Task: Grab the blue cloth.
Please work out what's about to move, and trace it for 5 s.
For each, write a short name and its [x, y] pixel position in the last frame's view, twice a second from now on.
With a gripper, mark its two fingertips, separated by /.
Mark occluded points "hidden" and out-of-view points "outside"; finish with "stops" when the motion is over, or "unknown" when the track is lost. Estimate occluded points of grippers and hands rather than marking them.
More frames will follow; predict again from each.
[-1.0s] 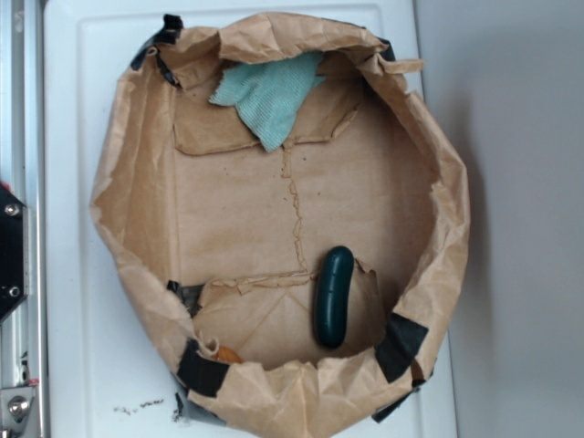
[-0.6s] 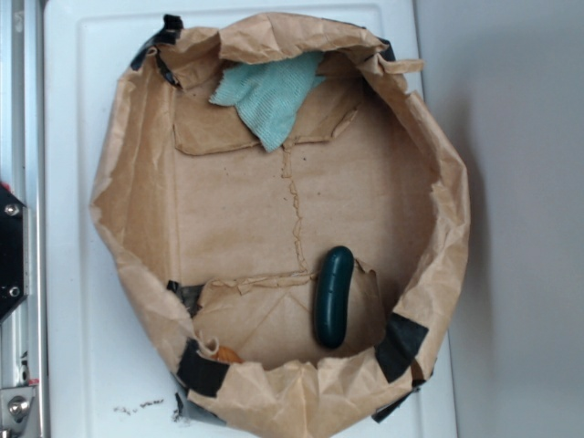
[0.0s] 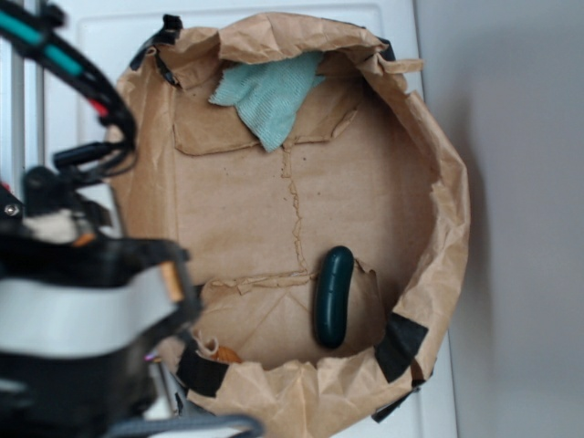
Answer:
robot's right gripper: [123, 252]/[153, 382] [246, 220]/[321, 300] [248, 219]/[323, 299] [298, 198]/[369, 254] [323, 151]/[402, 191] [326, 133]/[406, 173] [274, 137]/[353, 173] [291, 121]/[367, 151] [302, 136]/[367, 157] [314, 155]/[343, 163] [322, 144]/[352, 155]

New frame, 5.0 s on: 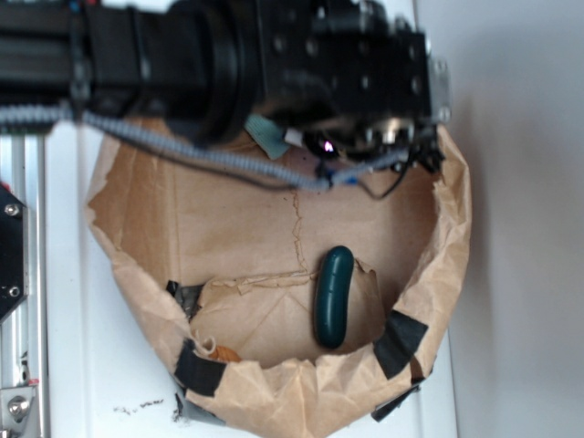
light blue cloth: [271, 104] [271, 104] hidden hidden [271, 104] [271, 104] [271, 104] hidden hidden [271, 113] [257, 108]
robot's right gripper: [322, 144]/[352, 155] [297, 96]/[365, 120] [276, 101]/[350, 123] [264, 106]/[337, 136] [244, 96]/[320, 132] [249, 104]/[322, 133] [266, 126]/[336, 148] [287, 136]/[330, 150] [295, 142]/[318, 149] [284, 147]/[303, 155] [249, 123]/[269, 139]

